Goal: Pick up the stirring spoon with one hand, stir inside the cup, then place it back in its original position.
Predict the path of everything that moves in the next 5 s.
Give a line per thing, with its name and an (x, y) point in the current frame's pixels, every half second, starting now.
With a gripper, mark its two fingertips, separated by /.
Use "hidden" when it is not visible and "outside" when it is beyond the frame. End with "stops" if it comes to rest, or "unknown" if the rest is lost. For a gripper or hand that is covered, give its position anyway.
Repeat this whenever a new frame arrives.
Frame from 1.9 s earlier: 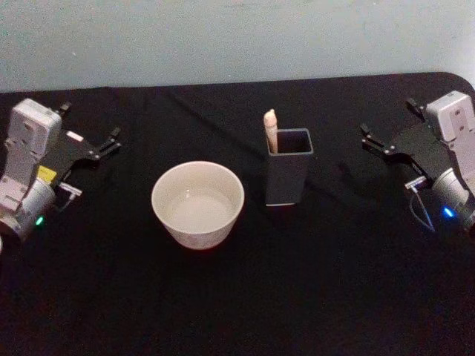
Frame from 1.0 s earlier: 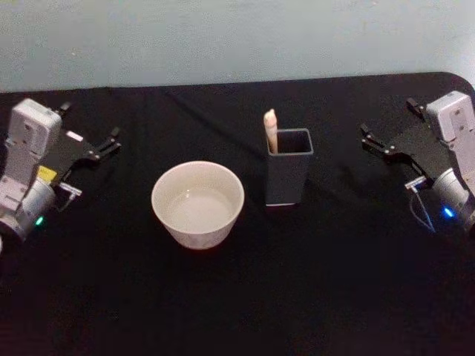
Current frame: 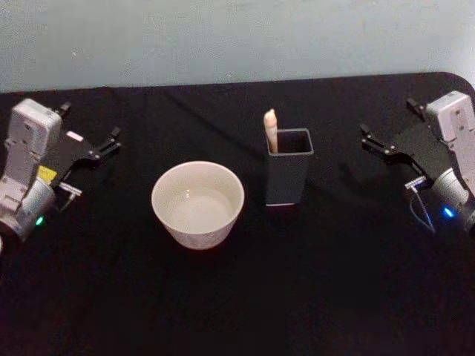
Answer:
metal spoon with cream handle: (274, 151) (274, 151) (274, 151) (274, 151) (274, 151) (274, 151) (274, 151) (274, 151) (273, 150) (272, 150) (278, 140)
robot's right gripper: (365, 125)/(409, 100) (364, 124)/(408, 99) (348, 125)/(390, 98) (316, 139)/(354, 111) (277, 145)/(313, 116) (260, 137)/(296, 112) (251, 136)/(286, 110) (251, 135)/(286, 110) (258, 129)/(279, 115) (266, 125)/(274, 120) (271, 118)/(279, 112)

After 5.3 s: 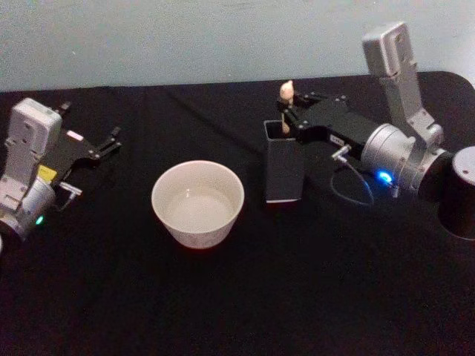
metal spoon with cream handle: (286, 127) (286, 106) (286, 86) (244, 106) (212, 146) (204, 165) (205, 173) (214, 174) (220, 183) (209, 196) (197, 190)
robot's right gripper: (282, 99)/(290, 93) (295, 66)/(303, 60) (289, 50)/(298, 45) (245, 69)/(254, 63) (210, 116)/(218, 108) (200, 144)/(207, 136) (201, 151)/(209, 143) (213, 148)/(220, 141) (223, 159)/(230, 152) (207, 177)/(213, 168) (193, 167)/(200, 159)

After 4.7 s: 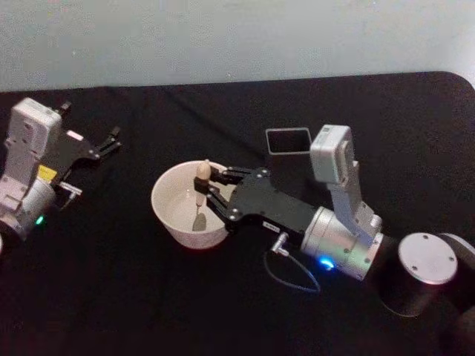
metal spoon with cream handle: (201, 199) (199, 185) (214, 178) (218, 186) (203, 195) (192, 182) (203, 168) (214, 172) (203, 181) (193, 186) (189, 170)
robot's right gripper: (199, 177)/(206, 169) (195, 159)/(202, 152) (213, 152)/(221, 144) (219, 162)/(227, 154) (202, 173)/(209, 165) (189, 160)/(196, 153) (200, 144)/(208, 136) (217, 150)/(224, 143) (208, 166)/(215, 158) (189, 166)/(196, 158) (186, 148)/(193, 140)

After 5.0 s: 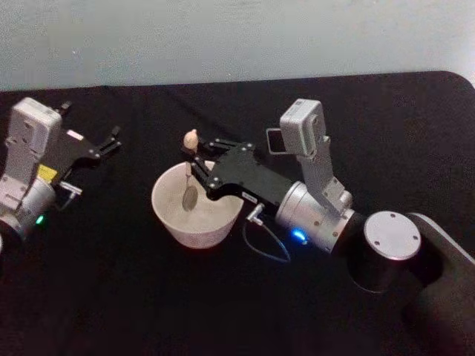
metal spoon with cream handle: (189, 170) (203, 166) (206, 159) (219, 114) (268, 80) (293, 95) (292, 116) (291, 138) (289, 151) (287, 153) (280, 150)
robot's right gripper: (186, 148)/(193, 140) (201, 142)/(209, 135) (205, 135)/(213, 128) (224, 84)/(233, 78) (276, 48)/(285, 42) (300, 63)/(309, 57) (301, 77)/(311, 71) (294, 110)/(303, 104) (290, 127)/(298, 122) (289, 127)/(298, 121) (281, 130)/(303, 116)

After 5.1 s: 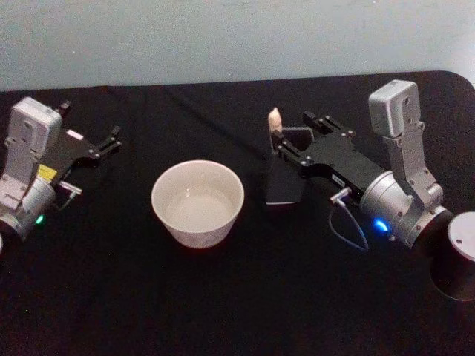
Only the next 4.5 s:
robot's right gripper: (279, 131)/(305, 115) (272, 137)/(314, 110) (294, 83)/(341, 62) (330, 100)/(376, 84) (326, 125)/(369, 107) stops

